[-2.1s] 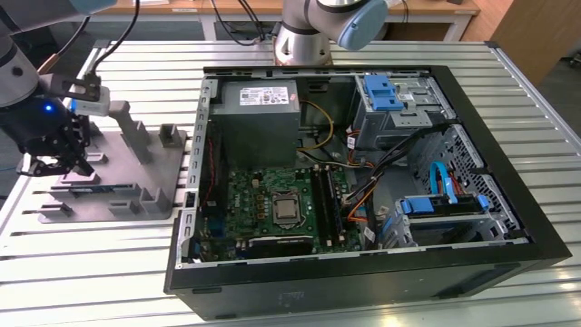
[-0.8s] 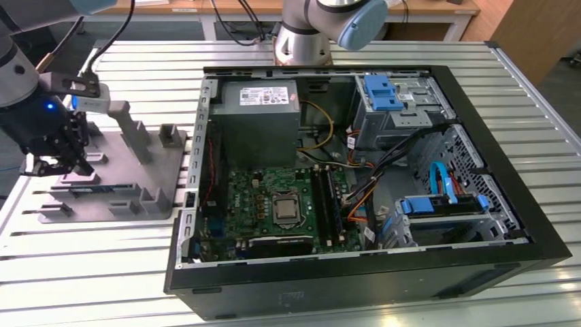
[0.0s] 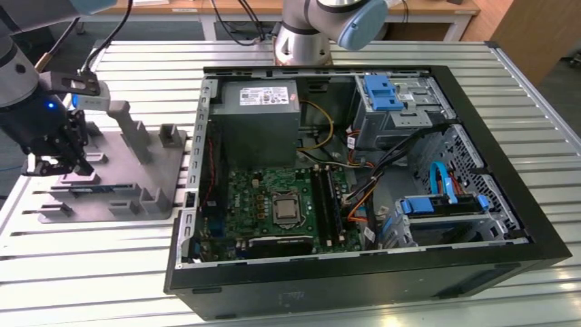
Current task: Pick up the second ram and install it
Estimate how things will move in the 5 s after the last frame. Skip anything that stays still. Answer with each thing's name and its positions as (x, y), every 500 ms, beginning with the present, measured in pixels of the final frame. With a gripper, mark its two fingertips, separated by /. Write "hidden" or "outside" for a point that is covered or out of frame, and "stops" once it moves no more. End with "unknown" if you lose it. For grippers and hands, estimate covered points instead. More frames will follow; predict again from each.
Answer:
gripper: (89, 175)/(89, 175) (89, 175)/(89, 175) (89, 175)/(89, 175) (89, 175)/(89, 175) (89, 175)/(89, 175) (88, 177)/(88, 177) (87, 179)/(87, 179) (87, 180)/(87, 180) (87, 180)/(87, 181) (88, 176)/(85, 185) (89, 175)/(85, 187)

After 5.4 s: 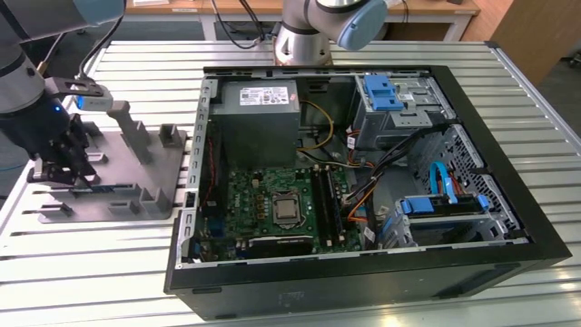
gripper: (91, 177)/(87, 189) (94, 178)/(90, 191) (95, 182)/(91, 194) (96, 187)/(93, 199) (100, 188)/(96, 201) (101, 187)/(97, 200) (101, 187)/(97, 200) (99, 192)/(98, 195) stops

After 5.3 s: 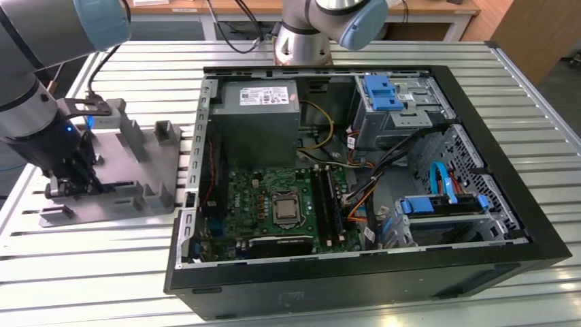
blue RAM stick: (93, 189) (89, 184) (83, 177) (78, 169) (73, 163) (68, 156) (62, 150) (57, 145) (53, 139) (50, 134) (46, 129)
gripper: (99, 192)/(99, 194) (95, 188)/(95, 190) (89, 181)/(88, 183) (82, 173)/(81, 175) (77, 167)/(76, 170) (72, 162)/(71, 164) (67, 156)/(66, 158) (62, 150)/(61, 152) (58, 146)/(57, 148) (54, 141)/(53, 143) (50, 136)/(49, 138)

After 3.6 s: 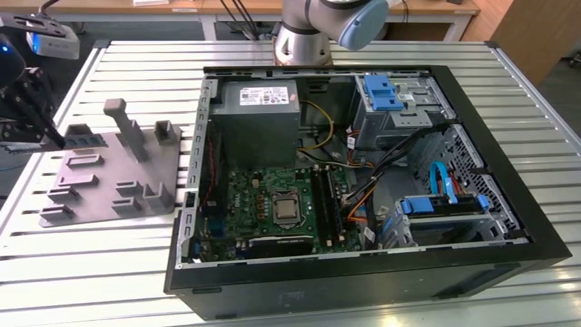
blue RAM stick: (56, 144) (53, 138) (49, 133) (45, 128) (42, 123) (37, 117) (33, 111) (29, 104) (25, 98) (22, 92) (18, 86)
gripper: (61, 149)/(60, 152) (57, 145)/(56, 147) (53, 140)/(52, 142) (49, 135)/(48, 137) (45, 130)/(44, 132) (39, 124)/(38, 126) (35, 118)/(34, 121) (30, 113)/(29, 115) (25, 107)/(24, 110) (21, 102)/(19, 104) (16, 96)/(14, 99)

